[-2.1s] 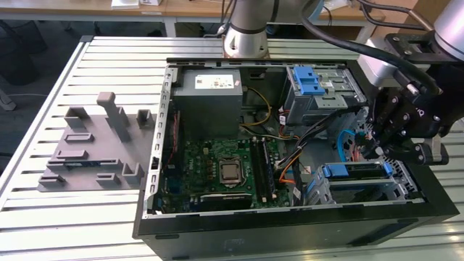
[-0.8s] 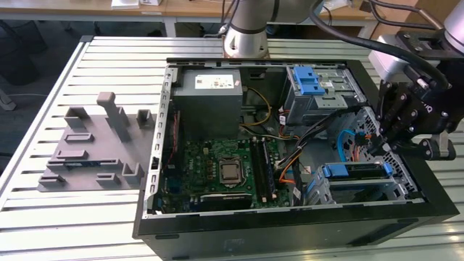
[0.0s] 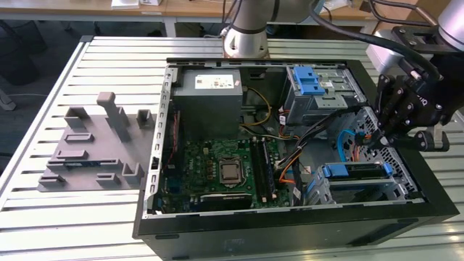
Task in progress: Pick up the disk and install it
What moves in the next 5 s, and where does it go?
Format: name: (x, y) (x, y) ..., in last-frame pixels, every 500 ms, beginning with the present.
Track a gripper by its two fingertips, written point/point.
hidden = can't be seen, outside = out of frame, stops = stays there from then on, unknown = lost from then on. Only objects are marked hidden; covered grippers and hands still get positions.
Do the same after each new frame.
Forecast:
gripper: (372, 145)/(372, 146) (375, 144)/(375, 144) (378, 142)/(378, 142) (380, 140)/(382, 144) (378, 135)/(381, 143) (376, 134)/(379, 142) (375, 131)/(378, 141) (373, 127)/(377, 139) (373, 128)/(376, 140) stops

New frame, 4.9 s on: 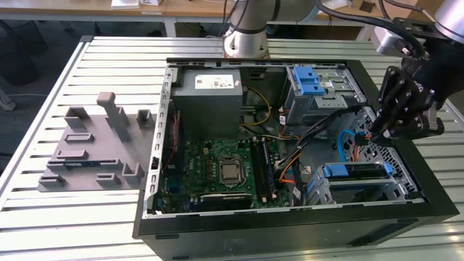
gripper: (373, 132)/(377, 142) (374, 136)/(375, 139) (372, 136)/(373, 139) (371, 137)/(372, 140) (371, 139)/(372, 142) (371, 141)/(373, 145) (372, 141)/(373, 144) (371, 143)/(373, 146) (373, 147)/(374, 150) stops

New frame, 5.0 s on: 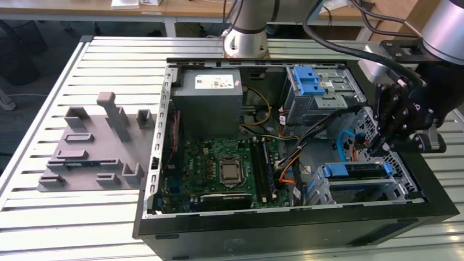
gripper: (374, 150)/(376, 153) (372, 152)/(374, 155) (372, 155)/(373, 159) (371, 157)/(372, 161) (370, 158)/(371, 162) stops

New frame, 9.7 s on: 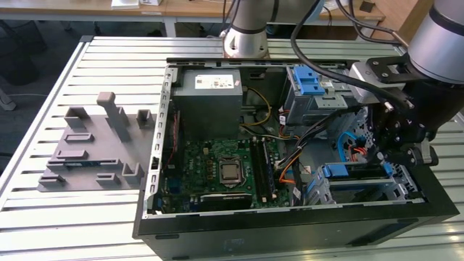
gripper: (371, 160)/(371, 160) (371, 159)/(371, 160) (370, 159)/(370, 160) (367, 159)/(367, 160) (369, 157)/(369, 157) (367, 155)/(367, 155) (361, 155)/(361, 155) (361, 153)/(361, 154) (359, 153)/(359, 153) stops

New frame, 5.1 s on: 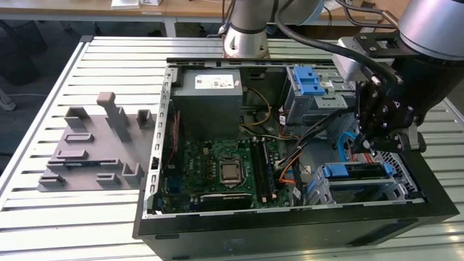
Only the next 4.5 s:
gripper: (357, 149)/(357, 150) (357, 147)/(357, 147) (356, 145)/(356, 145) (355, 142)/(355, 142) (353, 137)/(354, 139) (352, 133)/(356, 140) (353, 134)/(356, 141) (352, 135)/(356, 142) stops

